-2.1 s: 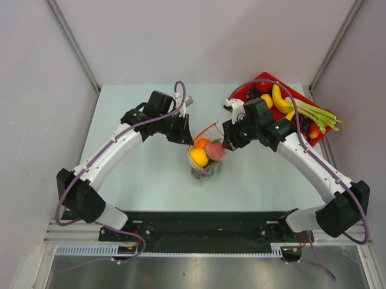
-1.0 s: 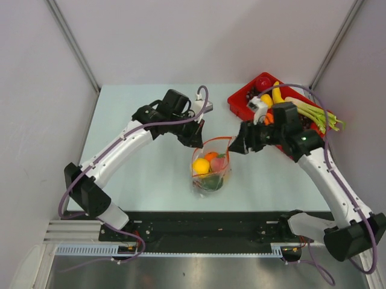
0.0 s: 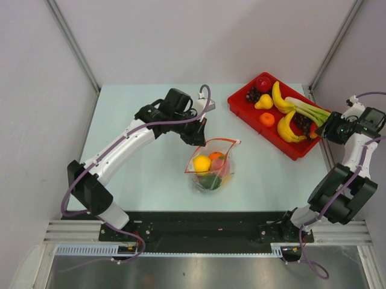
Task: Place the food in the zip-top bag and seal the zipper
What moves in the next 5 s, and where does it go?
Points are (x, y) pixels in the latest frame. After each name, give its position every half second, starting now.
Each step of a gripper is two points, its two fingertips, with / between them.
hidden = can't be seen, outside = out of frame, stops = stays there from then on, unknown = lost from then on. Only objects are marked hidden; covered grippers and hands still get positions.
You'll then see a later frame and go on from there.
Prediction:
round red fruit: (314, 128) (314, 128) hidden hidden hidden (312, 127) (306, 130) (289, 128) (248, 127) (223, 141) (210, 161)
robot's left gripper: (205, 144)/(205, 144) (204, 140)/(204, 140) (203, 140)/(203, 140) (201, 139)/(201, 139) (200, 138)/(200, 138) (200, 138)/(200, 138) (200, 138)/(200, 138) (200, 138)/(200, 138) (203, 144)/(203, 144) (206, 149)/(206, 149) (206, 149)/(206, 149)
robot's right gripper: (316, 131)/(324, 134) (316, 130)/(325, 132) (311, 130)/(323, 133) (308, 128)/(320, 131) (308, 128)/(318, 132) (310, 130)/(316, 133) (304, 134)/(310, 137) (289, 133)/(295, 134) (248, 129)/(253, 122) (227, 147)/(226, 138) (215, 163)/(211, 156)

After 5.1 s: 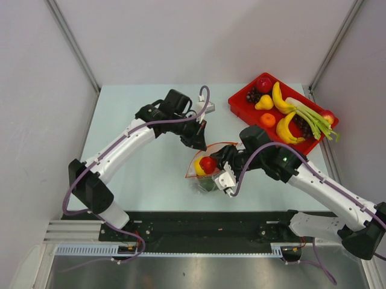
clear zip-top bag with orange zipper: (212, 167) (212, 168) (212, 167) (212, 168) (212, 168) (214, 173) (214, 176) (215, 176) (212, 173) stops
round red fruit: (208, 164) (205, 175) (204, 175) (204, 175) (202, 173) (204, 177) (202, 176) (201, 172) stops
round yellow fruit: (203, 166) (203, 164) (203, 164) (204, 164) (206, 162) (212, 167) (212, 170) (213, 170) (211, 167) stops
orange: hidden (218, 160) (217, 160) (219, 160) (224, 161) (228, 165) (233, 171) (232, 171) stops
pink peach: hidden hidden (220, 167) (221, 168) (223, 172) (227, 177) (226, 181) (225, 178) stops
robot's left gripper: (206, 149)/(206, 149) (206, 149)/(206, 149) (205, 148)/(205, 148) (207, 149)/(207, 149) (205, 142)/(208, 150) (219, 138)/(224, 162) (229, 148)/(235, 169) (225, 161)/(225, 161) (223, 159)/(223, 159) (223, 159)/(223, 159) (226, 145)/(228, 156)
robot's right gripper: (215, 164)/(211, 157) (215, 166)/(208, 145) (246, 152)/(250, 130) (236, 154)/(236, 140) (233, 154)/(233, 153) (233, 163)/(233, 162) (233, 166)/(233, 165) (240, 174)/(242, 156) (235, 169)/(237, 156) (232, 158)/(232, 158) (233, 158)/(233, 158)

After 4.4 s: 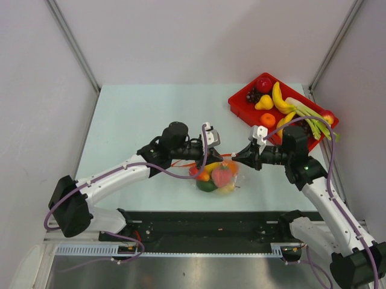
clear zip-top bag with orange zipper: (212, 173) (213, 173) (213, 173) (213, 173) (215, 173) (219, 172) (216, 169) (209, 151) (203, 146) (205, 163) (204, 166)
round red fruit: (197, 172) (198, 172) (199, 173) (199, 173) (201, 173) (203, 170) (202, 165) (195, 149) (189, 153) (191, 176) (191, 177)
round yellow fruit: (211, 167) (210, 166) (209, 166) (209, 166) (213, 166) (215, 165) (213, 161) (205, 144) (201, 140) (204, 156) (205, 159)
orange: (230, 168) (231, 169) (232, 169) (232, 169) (233, 167) (232, 166) (230, 164) (221, 146) (216, 139) (220, 158) (221, 160)
pink peach: (222, 176) (223, 177) (224, 178) (224, 178) (226, 178) (227, 176) (225, 173) (217, 155) (210, 154) (211, 173) (211, 175)
green avocado: (207, 184) (207, 185) (207, 186) (207, 186) (210, 186) (209, 183) (207, 179) (200, 161) (192, 152) (192, 162) (192, 163)
robot's left gripper: (223, 159)/(223, 159) (225, 146)/(227, 157) (235, 153)/(235, 161) (236, 155)/(236, 159) (232, 156)/(232, 157) (208, 157)/(208, 157) (177, 155)/(177, 156) (169, 126)/(170, 127) (167, 158)/(167, 159) (167, 173)/(171, 190) (160, 135)/(174, 153)
robot's right gripper: (232, 158)/(232, 158) (233, 158)/(233, 158) (233, 158)/(233, 158) (233, 158)/(233, 158) (237, 157)/(237, 157) (244, 154)/(244, 154) (247, 153)/(247, 153) (236, 130)/(236, 130) (224, 158)/(224, 158) (233, 192)/(231, 174) (249, 153)/(264, 135)

